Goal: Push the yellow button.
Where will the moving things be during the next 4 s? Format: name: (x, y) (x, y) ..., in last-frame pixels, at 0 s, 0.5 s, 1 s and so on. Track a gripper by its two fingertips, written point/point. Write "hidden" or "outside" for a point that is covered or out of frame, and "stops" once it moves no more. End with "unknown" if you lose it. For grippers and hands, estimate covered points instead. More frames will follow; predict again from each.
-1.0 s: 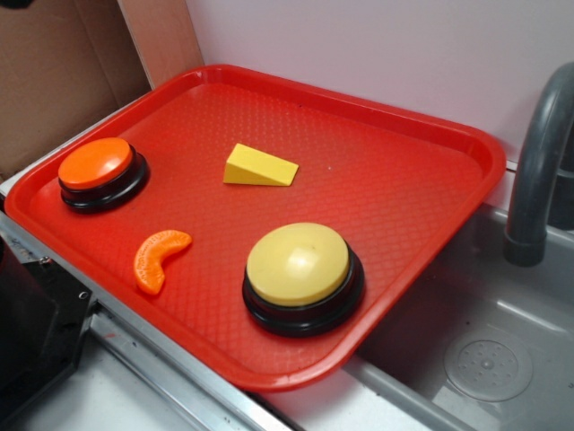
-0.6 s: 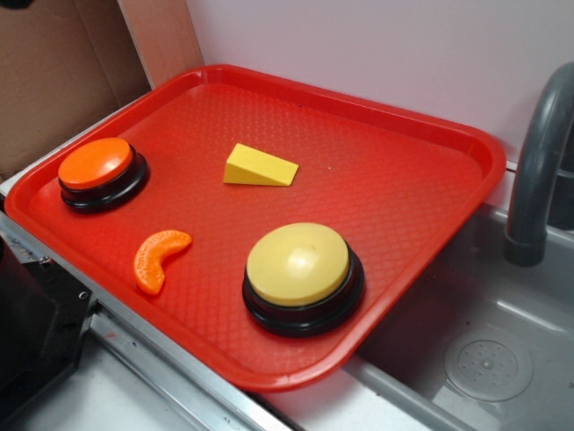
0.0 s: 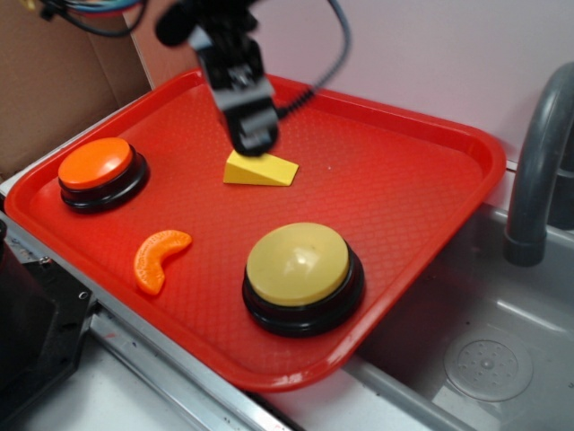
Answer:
robot's right gripper: (236, 106)/(257, 154) (301, 211)/(314, 277) (305, 232)/(320, 297) (337, 244)/(355, 307) (322, 125)/(331, 182) (294, 112)/(299, 167) (272, 94)/(271, 152) (259, 94)/(254, 151) (249, 86)/(251, 141)

